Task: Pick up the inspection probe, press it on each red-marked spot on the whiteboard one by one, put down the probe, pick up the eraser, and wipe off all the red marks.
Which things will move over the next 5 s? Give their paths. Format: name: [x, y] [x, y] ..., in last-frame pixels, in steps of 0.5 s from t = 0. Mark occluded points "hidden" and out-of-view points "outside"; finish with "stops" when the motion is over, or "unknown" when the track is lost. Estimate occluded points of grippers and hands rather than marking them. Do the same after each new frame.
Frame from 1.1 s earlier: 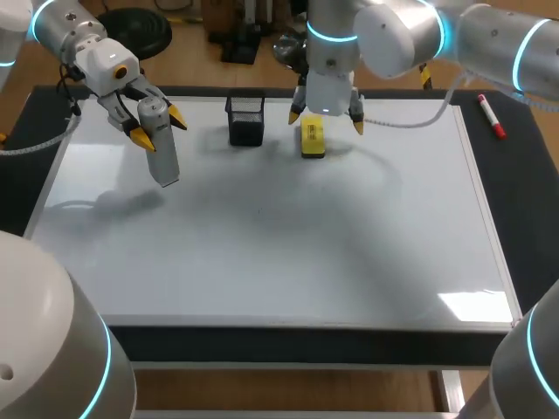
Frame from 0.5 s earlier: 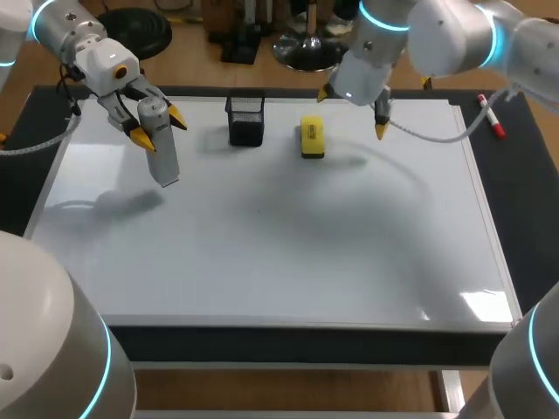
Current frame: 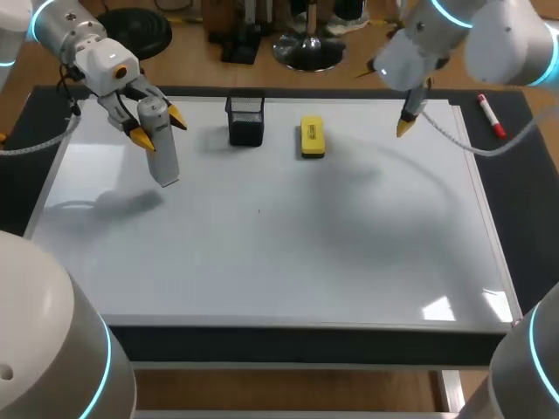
gray inspection probe: [159, 141] [159, 141] [159, 141] [159, 141] [159, 141] [165, 118] [170, 88] [182, 67] [193, 54] [199, 52] [206, 51]
robot's left gripper: [168, 133] [168, 133] [168, 133] [168, 133] [168, 133] [174, 111] [183, 76] [196, 52] [207, 37] [213, 34] [213, 34]
robot's right gripper: [379, 106] [381, 87] [362, 64] [355, 59] stops

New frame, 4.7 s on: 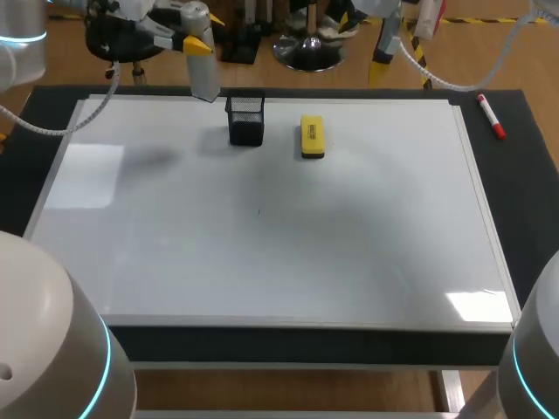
gray inspection probe: [201, 51] [210, 50] [218, 48] [230, 51] [237, 54] [239, 59] [241, 64] [243, 70] [245, 79] [246, 88] [246, 92]
robot's left gripper: [213, 34] [218, 31] [230, 26] [242, 28] [249, 36] [250, 38] [253, 43] [253, 46] [256, 58] [256, 68] [257, 73]

